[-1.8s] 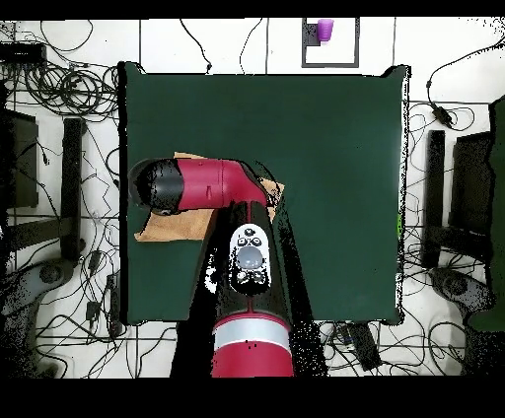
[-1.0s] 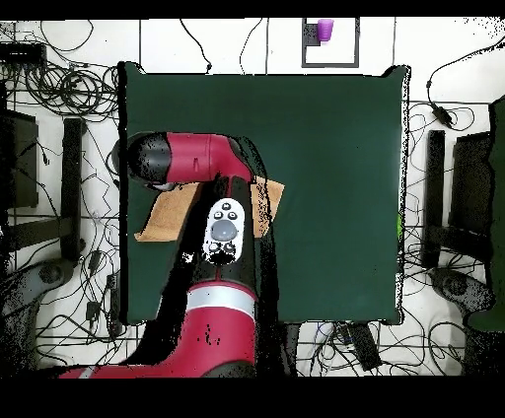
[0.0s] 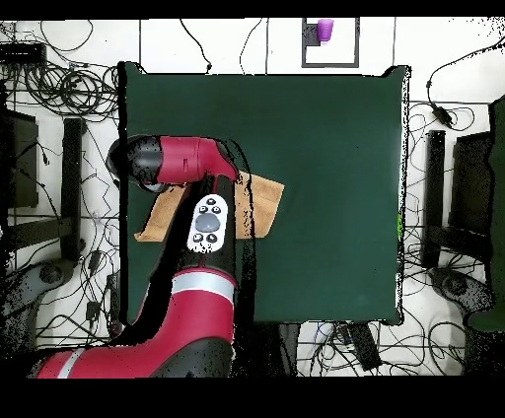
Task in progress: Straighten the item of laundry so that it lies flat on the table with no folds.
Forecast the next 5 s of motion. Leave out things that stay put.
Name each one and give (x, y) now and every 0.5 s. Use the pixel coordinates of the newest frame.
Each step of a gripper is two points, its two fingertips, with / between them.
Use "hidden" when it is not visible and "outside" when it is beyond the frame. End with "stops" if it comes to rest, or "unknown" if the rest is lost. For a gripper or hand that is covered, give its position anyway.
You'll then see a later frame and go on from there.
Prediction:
gripper: (180, 166)/(193, 174) (185, 164)/(197, 173) (182, 162)/(195, 171) (181, 176)/(194, 184) (191, 183)/(204, 191) (205, 168)/(218, 177) (207, 141)/(220, 151) (201, 127)/(214, 139) (201, 119)/(214, 131) (187, 123)/(200, 134) (159, 129)/(172, 139)

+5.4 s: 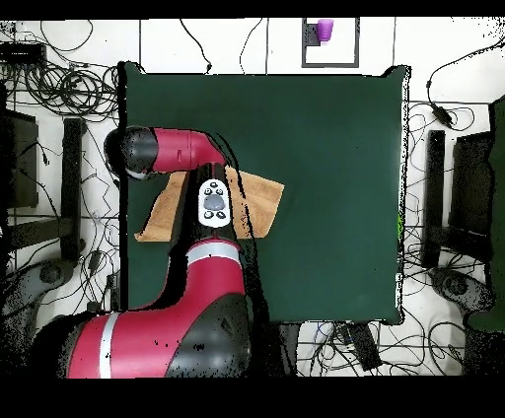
gripper: (153, 154)/(167, 162) (160, 159)/(173, 167) (166, 154)/(180, 163) (170, 152)/(184, 162) (172, 156)/(185, 165) (175, 163)/(188, 171) (181, 174)/(193, 182) stops

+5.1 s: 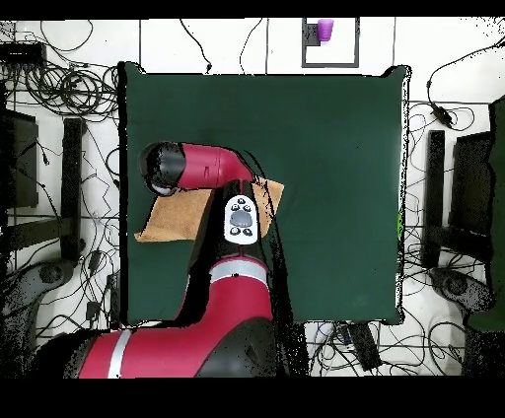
gripper: (179, 171)/(192, 179) (172, 165)/(185, 174) (167, 166)/(180, 175) (158, 174)/(172, 183) (139, 178)/(153, 187) (132, 181)/(147, 190) (134, 183)/(148, 192) (145, 192)/(158, 200) (163, 201)/(176, 210) (173, 201)/(185, 210) (174, 201)/(187, 209)

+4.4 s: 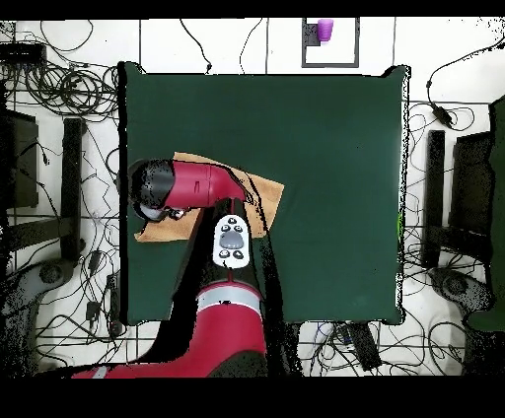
gripper: (171, 201)/(184, 210) (174, 201)/(187, 209) (174, 200)/(187, 208) (177, 190)/(190, 198) (179, 187)/(191, 195) (161, 194)/(174, 202) (158, 196)/(171, 203) (163, 201)/(176, 208) (163, 200)/(176, 207) (171, 203)/(173, 205) (173, 204)/(173, 204)

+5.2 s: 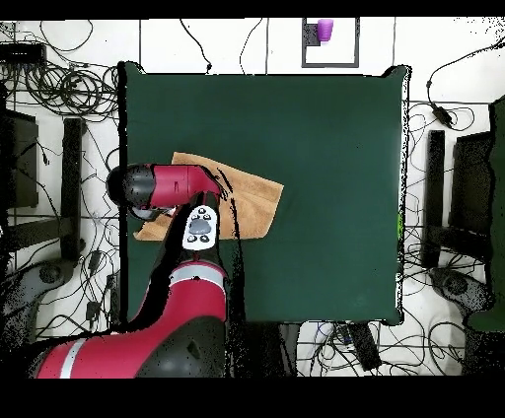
tan towel: (212, 202) (214, 201) (217, 198) (222, 195) (229, 193) (243, 188) (264, 184) (281, 182) (295, 183) (303, 185) (306, 186)
gripper: (173, 204)/(173, 204) (175, 203)/(175, 203) (181, 197)/(181, 197) (189, 190)/(189, 190) (198, 183)/(198, 183) (217, 168)/(217, 168) (258, 147)/(258, 147) (285, 144)/(285, 144) (309, 148)/(309, 148) (325, 151)/(325, 151) (326, 153)/(326, 153)

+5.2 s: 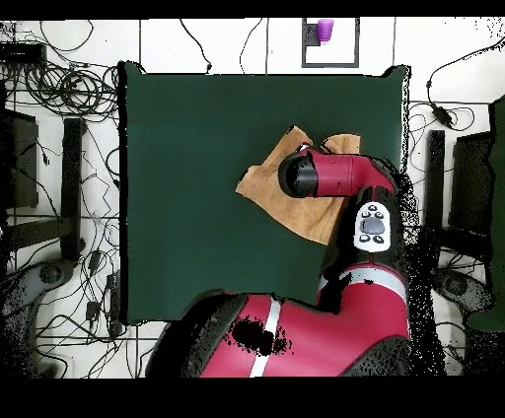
gripper: (326, 152)/(326, 152) (322, 153)/(323, 154) (314, 148)/(327, 155) (311, 146)/(324, 153) (311, 152)/(324, 159) (311, 166)/(325, 176) (314, 155)/(330, 166) (308, 157)/(323, 168) (303, 156)/(318, 166) (298, 154)/(313, 163) (289, 164)/(303, 171)

